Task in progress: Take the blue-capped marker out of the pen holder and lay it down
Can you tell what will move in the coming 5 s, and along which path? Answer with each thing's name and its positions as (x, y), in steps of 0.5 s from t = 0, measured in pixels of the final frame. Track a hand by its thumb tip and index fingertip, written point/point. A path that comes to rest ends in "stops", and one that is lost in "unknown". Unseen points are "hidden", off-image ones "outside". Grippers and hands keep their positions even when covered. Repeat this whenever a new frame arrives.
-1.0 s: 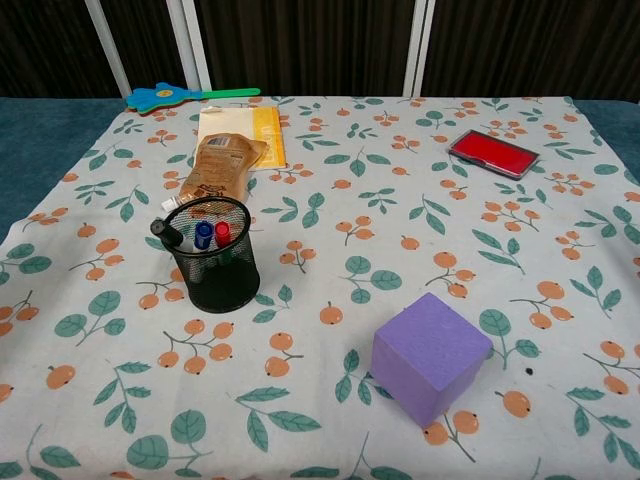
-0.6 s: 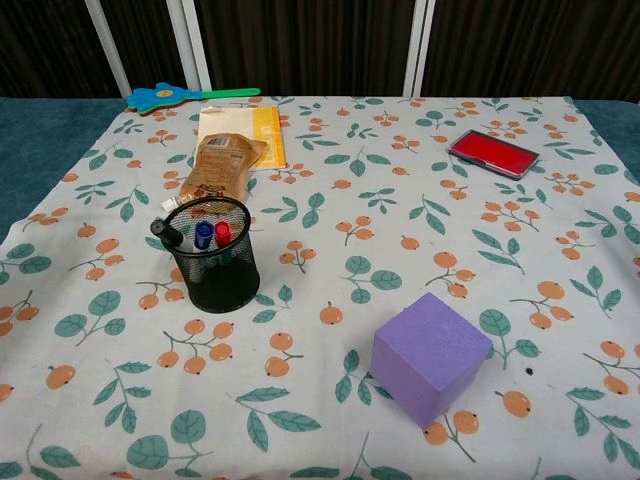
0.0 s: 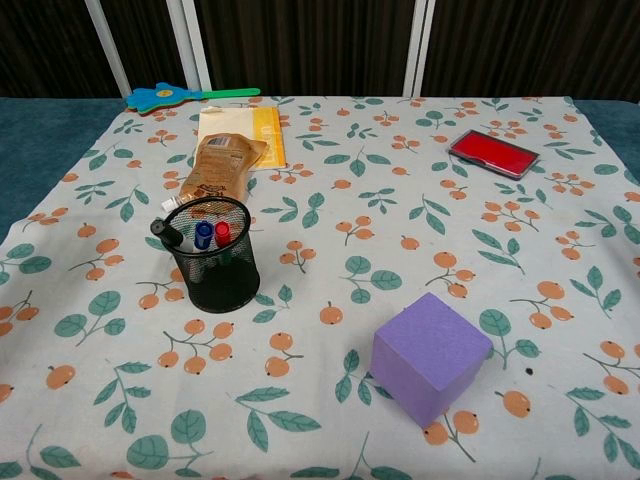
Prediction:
blue-capped marker: (200, 253) (200, 253) (200, 253) (200, 253) (200, 253) (201, 252) (203, 250) (207, 245) (198, 205) (126, 85) (72, 106)
red-capped marker: (224, 246) (224, 246) (224, 246) (224, 246) (224, 246) (224, 246) (225, 246) (228, 243) (235, 229) (213, 248) (213, 248)
black-capped marker: (185, 244) (185, 244) (185, 244) (185, 244) (185, 244) (185, 244) (185, 244) (192, 248) (195, 249) stops
five-fingered robot hand: outside outside (112, 226)/(147, 146) (164, 247)/(189, 191) (186, 250)/(206, 210) (199, 252)/(211, 222) (207, 247)/(216, 224) (202, 242)/(211, 225) (188, 199)/(197, 181) (109, 73)/(117, 48) (57, 95)/(65, 75)

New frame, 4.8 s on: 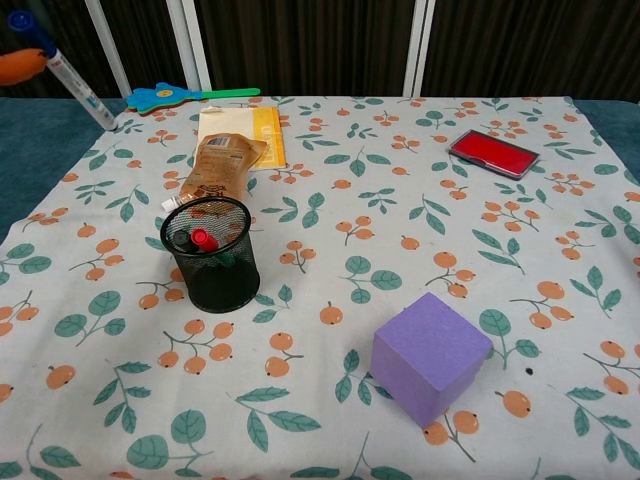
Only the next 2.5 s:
blue-capped marker: (62, 71) (87, 159) (113, 198) (137, 223) (181, 291) (181, 291)
five-fingered robot hand: (46, 58)/(54, 37) (73, 150)/(81, 132) (102, 191)/(110, 176) (124, 223)/(141, 198) (22, 243)/(72, 153) outside

